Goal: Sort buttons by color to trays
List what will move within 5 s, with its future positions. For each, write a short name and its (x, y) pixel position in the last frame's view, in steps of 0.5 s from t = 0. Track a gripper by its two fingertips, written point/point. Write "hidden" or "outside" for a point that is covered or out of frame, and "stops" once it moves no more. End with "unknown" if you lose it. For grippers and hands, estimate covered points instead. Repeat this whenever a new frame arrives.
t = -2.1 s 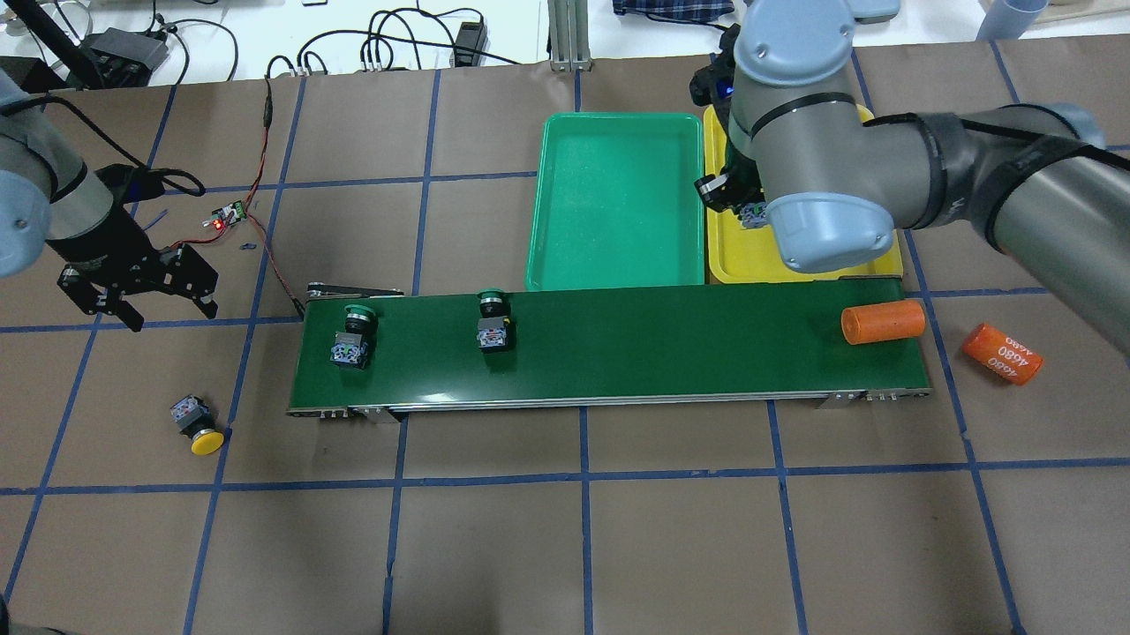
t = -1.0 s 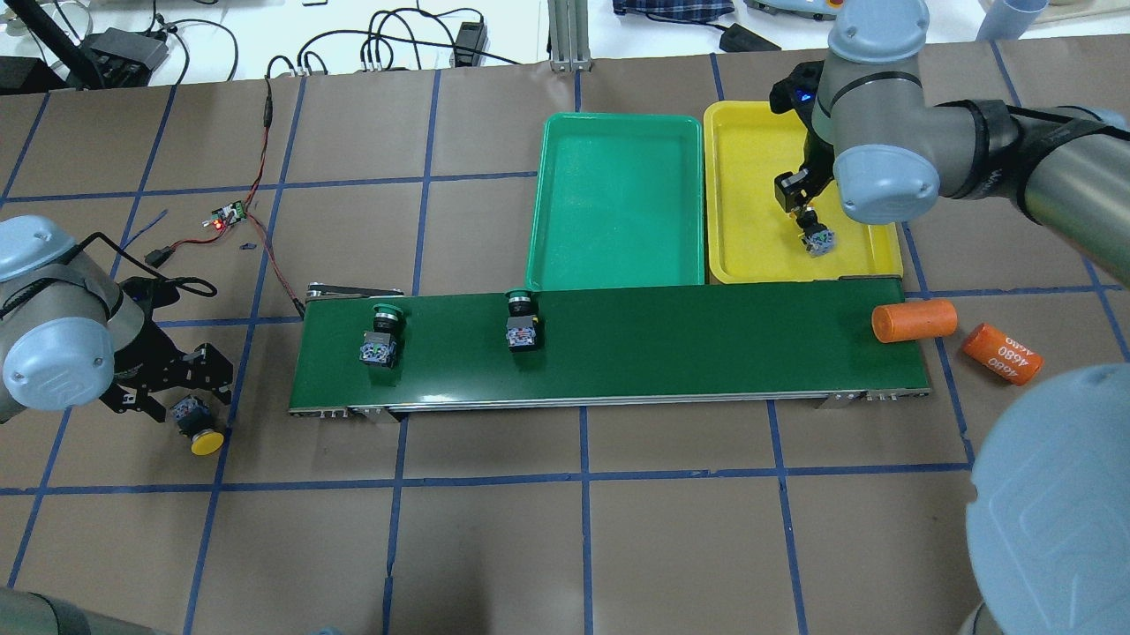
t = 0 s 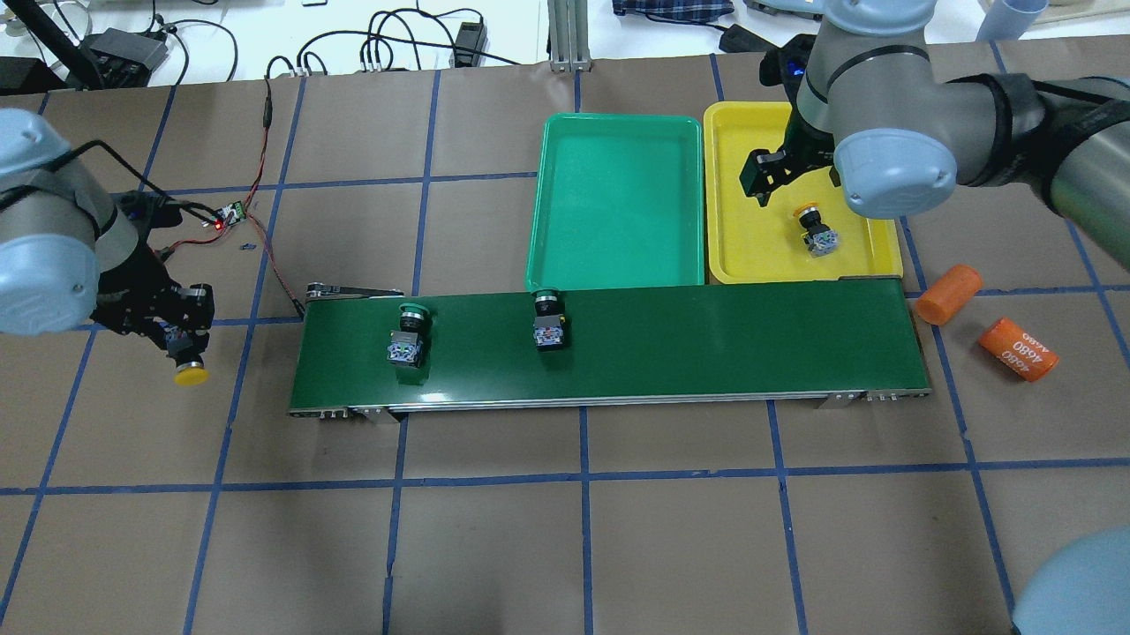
yellow push button: (185, 355) (253, 298) (298, 305) (337, 323) (343, 322) (350, 321) (360, 321) (373, 320) (383, 319) (393, 319) (405, 319)
green push button: (549, 321) (562, 319) (577, 319) (588, 319) (600, 319) (610, 319) (618, 318) (639, 275) (647, 250) (653, 228) (638, 226)
green push button: (408, 335) (422, 335) (437, 335) (448, 335) (460, 334) (472, 333) (483, 333) (498, 332) (509, 332) (519, 332) (530, 332)
robot's left gripper: (172, 345)/(206, 342) (241, 278)/(273, 280) (288, 287)/(317, 292) (311, 302)/(345, 306) (277, 272)/(339, 282) (214, 214)/(292, 225) (237, 226)/(327, 237) (250, 262)/(340, 274) (258, 266)/(347, 277) stops
robot's right gripper: (764, 199)/(832, 182) (721, 212)/(803, 206) (638, 274)/(715, 276) (590, 287)/(656, 290) (581, 292)/(641, 292) (591, 310)/(644, 308) (607, 311)/(630, 310) (624, 271)/(647, 269) (651, 220)/(675, 217) (644, 201)/(669, 199) (616, 210)/(682, 208)

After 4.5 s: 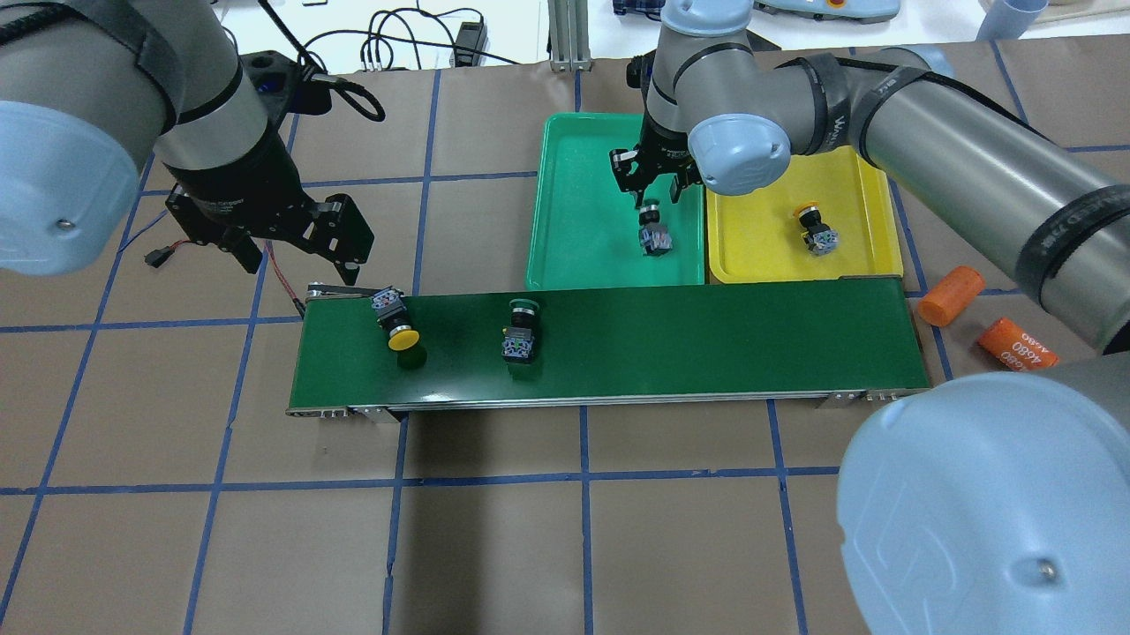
yellow push button: (394, 319) (405, 319) (415, 319) (426, 319) (437, 318) (447, 317) (458, 317) (469, 317) (480, 316) (491, 316) (502, 316)
green push button: (519, 332) (530, 332) (540, 330) (551, 330) (562, 330) (573, 330) (586, 329) (597, 328) (611, 320) (649, 285) (689, 240)
robot's left gripper: (261, 267)/(350, 277) (261, 268)/(349, 279) (261, 270)/(349, 281) (253, 285)/(343, 295) (244, 295)/(333, 300) stops
robot's right gripper: (642, 201)/(669, 199) (615, 211)/(682, 209) (587, 268)/(660, 271) (580, 337)/(651, 342) (561, 343)/(627, 350) (555, 339)/(619, 345) (569, 338)/(629, 339) (586, 337)/(627, 337) (597, 330)/(625, 330) (632, 290)/(661, 288) (680, 249)/(708, 245)

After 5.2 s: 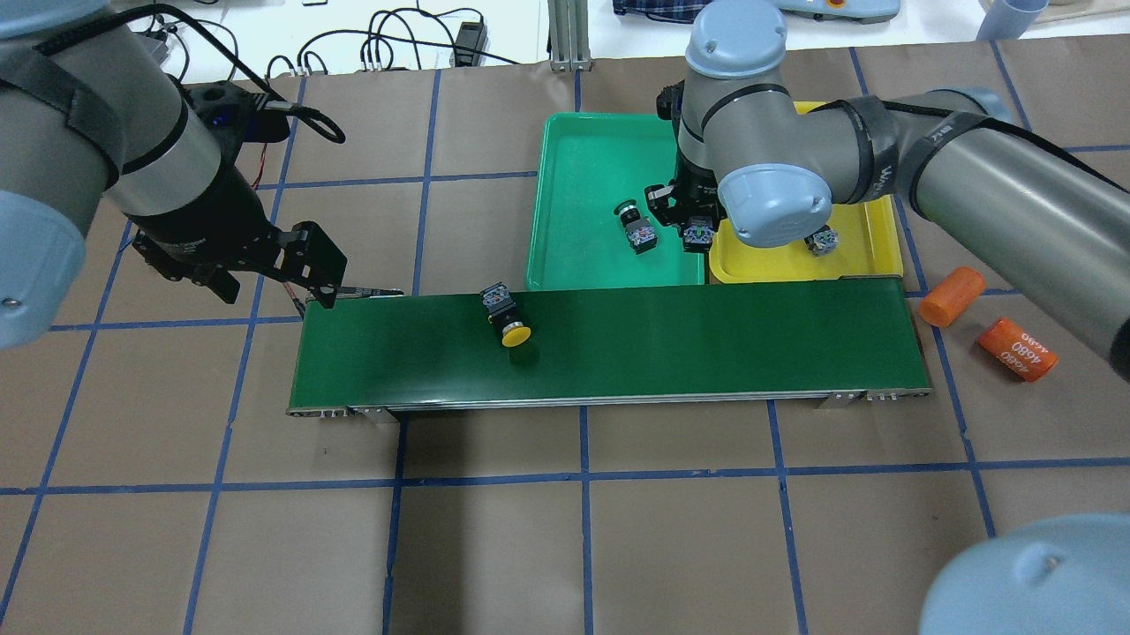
yellow push button: (507, 316) (516, 315) (525, 314) (537, 314) (547, 314) (558, 314) (568, 313) (581, 312) (596, 312) (609, 312) (655, 279)
green push button: (697, 222) (689, 221) (664, 242) (664, 242) hidden hidden hidden hidden hidden hidden hidden
robot's right gripper: (683, 233)/(711, 229) (678, 226)/(705, 221) (660, 229)/(707, 221) (644, 224)/(710, 216) (588, 258)/(660, 256) (550, 291)/(620, 289) (547, 297)/(611, 286) (552, 303)/(608, 286) (576, 314)/(621, 298) (593, 311)/(621, 301) (632, 276)/(661, 265)

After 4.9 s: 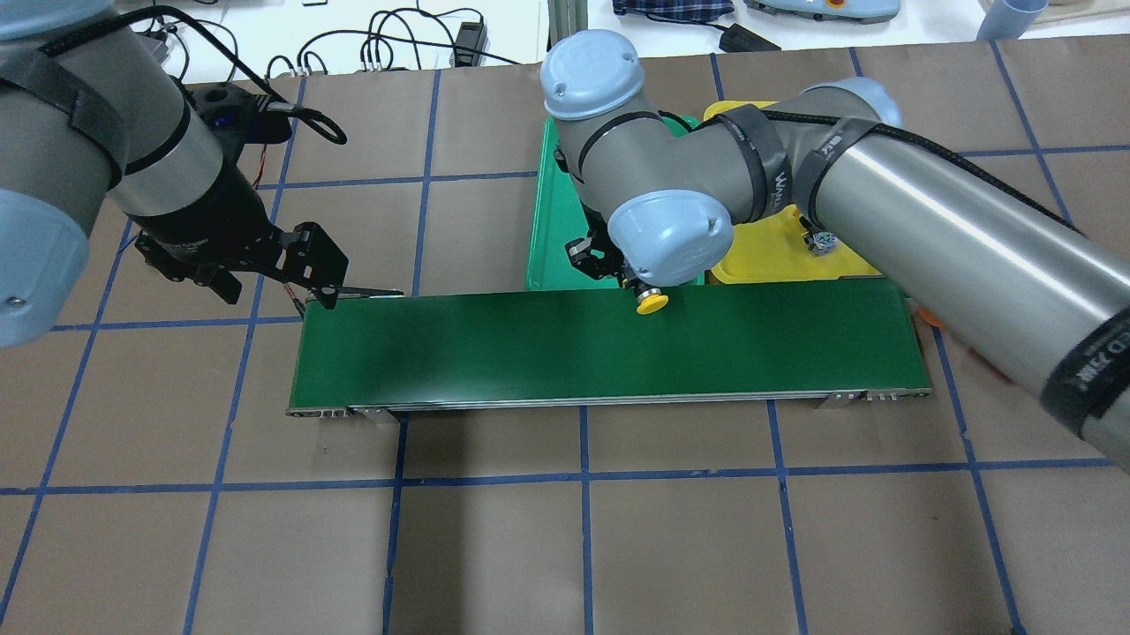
yellow push button: (641, 286) (742, 236) (793, 222) (803, 219) (781, 223) (760, 227) stops
robot's right gripper: (621, 283)/(650, 272) (719, 237)/(747, 225) (784, 219)/(809, 206) (784, 219)/(808, 208) (754, 217)/(786, 206) (750, 209)/(807, 189) (781, 210)/(846, 187) (824, 222)/(907, 199) (856, 237)/(955, 213) (864, 236)/(969, 212) (840, 230)/(947, 215)

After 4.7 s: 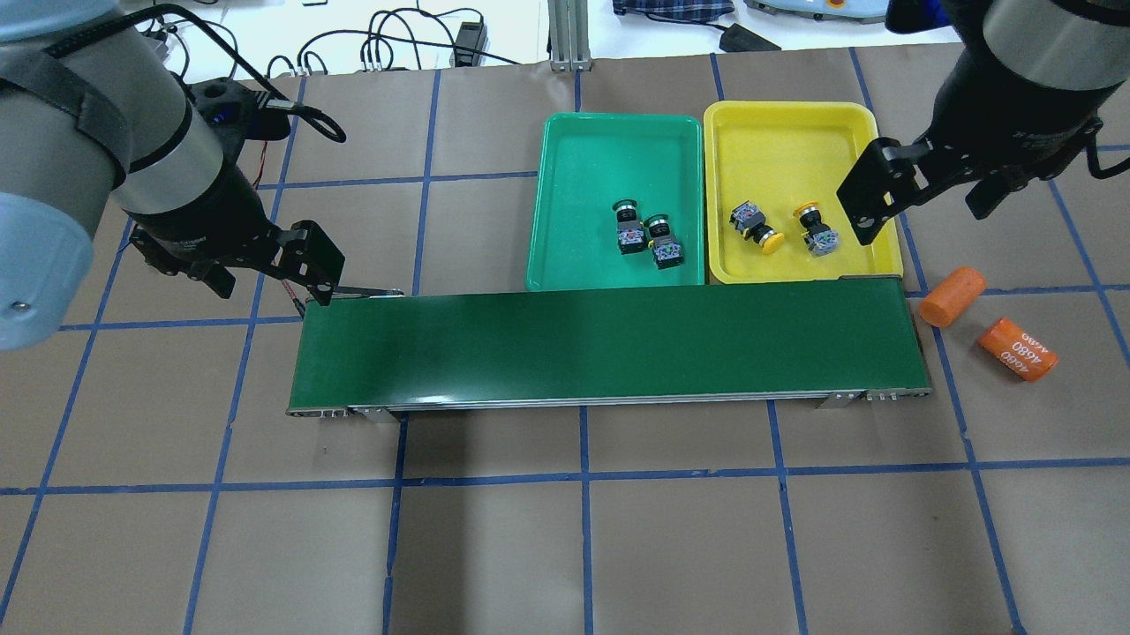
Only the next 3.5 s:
robot's right gripper: (860, 235)/(966, 212) (837, 230)/(943, 217) (829, 235)/(933, 223) (801, 240)/(898, 226) (788, 222)/(881, 206) (799, 209)/(895, 192) stops

